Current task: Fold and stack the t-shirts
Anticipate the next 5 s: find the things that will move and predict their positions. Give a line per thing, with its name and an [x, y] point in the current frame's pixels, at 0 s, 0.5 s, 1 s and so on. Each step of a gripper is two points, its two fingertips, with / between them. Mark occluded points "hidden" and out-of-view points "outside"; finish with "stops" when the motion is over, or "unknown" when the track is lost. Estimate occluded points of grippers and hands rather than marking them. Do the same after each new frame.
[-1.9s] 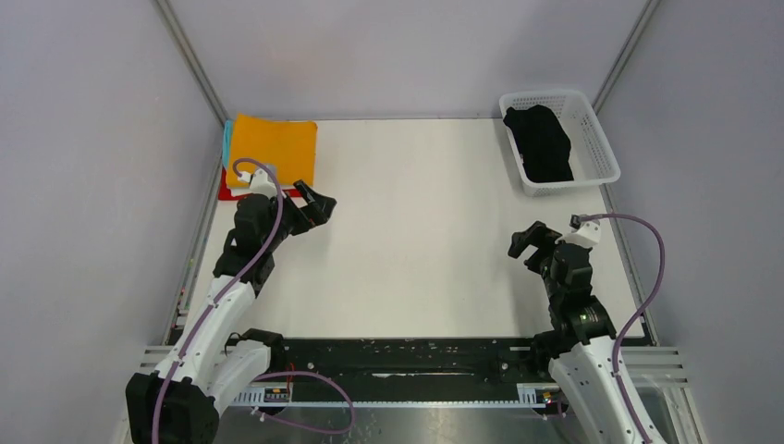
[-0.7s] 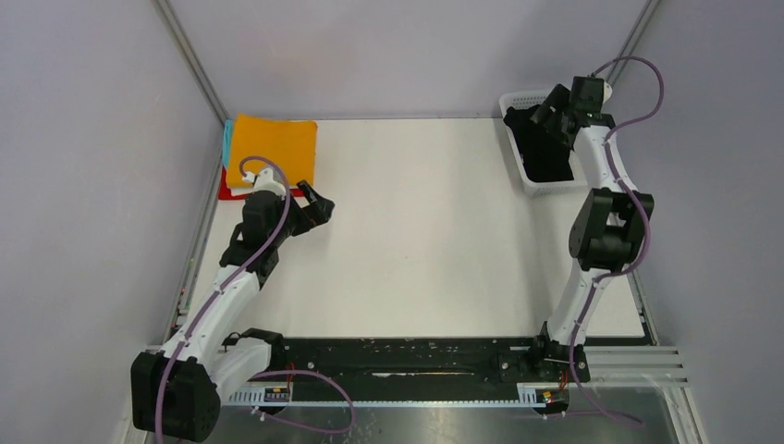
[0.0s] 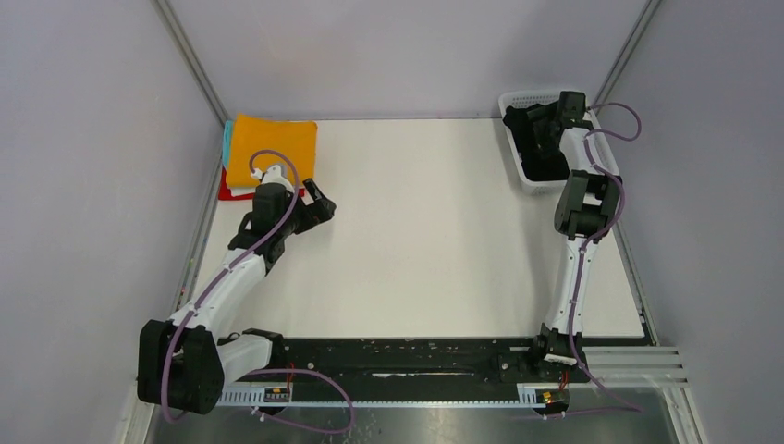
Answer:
black t-shirt: [540, 140] [535, 135] [533, 133] [527, 110] [473, 102] [407, 161] [405, 221] [404, 253] [407, 252] [408, 251] [383, 220]
robot's left gripper: [304, 217]/[333, 204] [303, 216]/[332, 203] [300, 217]/[330, 205] [298, 210]/[328, 198] [298, 209]/[326, 197] [290, 221]/[318, 206] [291, 242]/[318, 223] [298, 268]/[326, 248] [321, 259]/[342, 246] [339, 247]/[341, 247] [311, 206]/[312, 206]
robot's right gripper: [525, 121]/[533, 148] [523, 122]/[526, 138] [521, 124]/[521, 124] [535, 67]/[535, 67] [497, 35]/[497, 35] [422, 53]/[422, 53] [465, 194]/[483, 212] [446, 219]/[476, 217] [427, 204]/[458, 202] [437, 207]/[441, 207] [474, 180]/[476, 180]

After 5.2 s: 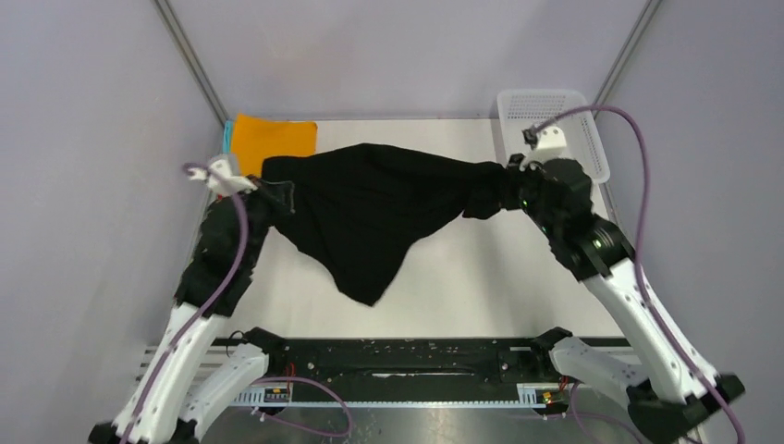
black t-shirt: [370, 204] [351, 224] [359, 242] [381, 245] [385, 260] [385, 260] [385, 260] [384, 258] [377, 246] [361, 225] [347, 225]
robot's left gripper: [287, 183]/[289, 182] [208, 181]/[209, 181] [246, 147]/[247, 147] [295, 182]/[297, 181] [306, 202]/[307, 201] [305, 200]/[306, 200] [305, 201]/[306, 200] [306, 201]/[307, 201] [296, 190]/[297, 190] [224, 147]/[225, 146] [143, 159]/[145, 159]
robot's right gripper: [494, 176]/[496, 175] [529, 216]/[531, 215] [525, 217]/[528, 217] [481, 246]/[496, 244] [461, 239]/[495, 231] [488, 243]/[514, 249] [498, 272]/[517, 279] [503, 268]/[505, 269] [511, 229]/[511, 229] [590, 176]/[590, 176] [669, 205]/[669, 205]

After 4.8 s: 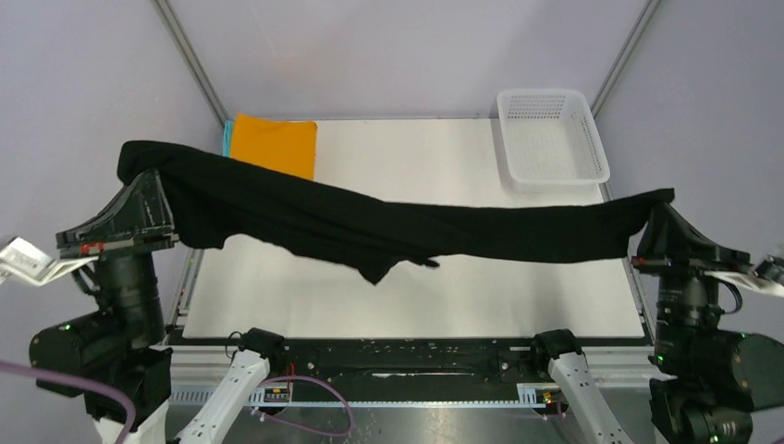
black t-shirt: [347, 217] [342, 231] [325, 207] [337, 212] [391, 222] [393, 222] [393, 222] [391, 219] [388, 212] stops
robot's left gripper: [150, 159]/[151, 159] [179, 135]/[180, 133] [160, 160]/[161, 159] [231, 63]/[232, 62] [327, 135]/[358, 127] [338, 176]/[372, 169] [353, 242]/[383, 234] [336, 218]/[363, 204] [327, 197]/[354, 183] [318, 220]/[349, 205] [294, 299]/[322, 281]
robot's right gripper: [661, 195]/[661, 195] [624, 213]/[624, 213] [636, 234]/[636, 234] [606, 232]/[606, 232] [537, 250]/[572, 265] [515, 224]/[546, 239] [474, 234]/[500, 247] [472, 224]/[501, 237] [475, 214]/[504, 225] [487, 224]/[517, 236] [495, 229]/[526, 242]

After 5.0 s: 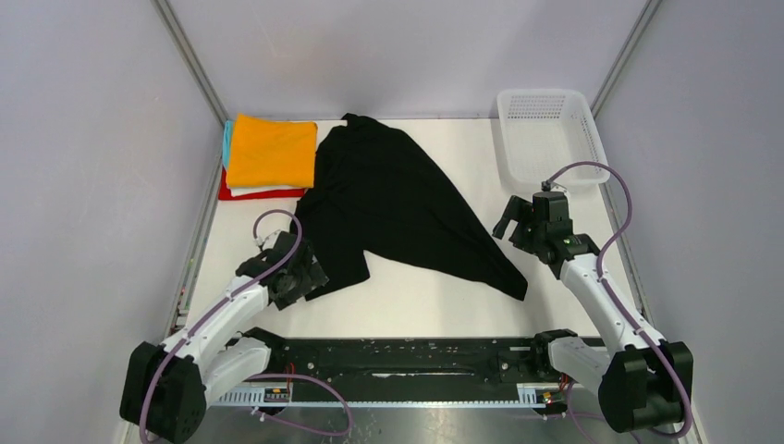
black t-shirt: [387, 210] [387, 210] [387, 209] [374, 216] [374, 216] [373, 215] [373, 211] [383, 214] [350, 260] [357, 266] [391, 290]
robot's left gripper: [295, 299]/[322, 282] [317, 283]/[319, 281] [299, 259]/[300, 259] [267, 250]/[267, 250] [269, 253]/[270, 252] [271, 255]/[272, 254] [269, 228]/[269, 227] [198, 137]/[199, 136] [77, 125]/[78, 125] [129, 82]/[129, 81] [299, 140]/[300, 139]
robot's right gripper: [495, 229]/[526, 242] [495, 230]/[526, 244] [489, 257]/[523, 267] [469, 306]/[502, 303] [465, 326]/[489, 323] [468, 318]/[470, 318] [478, 264]/[478, 264] [544, 195]/[544, 195] [633, 208]/[633, 208] [614, 187]/[614, 187] [523, 212]/[523, 212]

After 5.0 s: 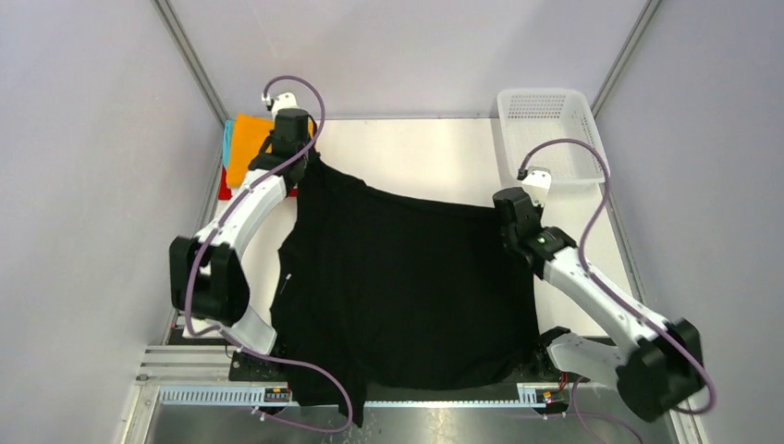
black t-shirt: [394, 292] [394, 286] [394, 285] [394, 285] [394, 285] [394, 282] [394, 282] [395, 282] [397, 279] stops
robot's left gripper: [303, 147]/[303, 147] [312, 149]/[313, 149] [314, 138]/[344, 128] [323, 188]/[351, 174] [344, 192]/[371, 177] [353, 157]/[377, 140] [356, 162]/[384, 149] [337, 223]/[369, 214] [338, 224]/[368, 214] [332, 226]/[363, 215] [334, 234]/[364, 223]
robot's right gripper: [520, 217]/[520, 217] [510, 204]/[510, 204] [493, 190]/[520, 199] [463, 223]/[494, 229] [457, 231]/[488, 237] [459, 232]/[490, 237] [458, 233]/[488, 238] [453, 232]/[482, 238] [454, 219]/[483, 223] [446, 206]/[465, 181] [450, 235]/[446, 205]

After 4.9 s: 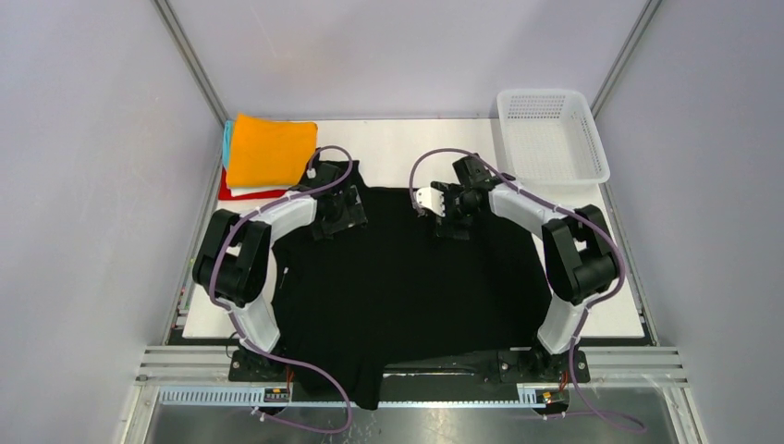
black t-shirt: [399, 276] [399, 260] [411, 221] [412, 218] [412, 216] [412, 216] [409, 220] [403, 233] [405, 232] [415, 218] [410, 218]
robot's left gripper: [333, 236]/[363, 225] [340, 215]/[369, 203] [350, 178]/[376, 164] [343, 188]/[372, 176] [315, 262]/[345, 246] [301, 278]/[331, 260] [299, 278]/[329, 260] [298, 282]/[328, 263] [317, 270]/[346, 253] [324, 228]/[351, 211] [320, 278]/[350, 266]
robot's right gripper: [448, 236]/[445, 205] [459, 212]/[453, 183] [467, 172]/[465, 143] [450, 173]/[455, 142] [392, 235]/[410, 213] [364, 315]/[379, 291] [375, 309]/[376, 307] [395, 317]/[419, 305] [409, 286]/[437, 274] [431, 240]/[460, 238] [438, 250]/[467, 246]

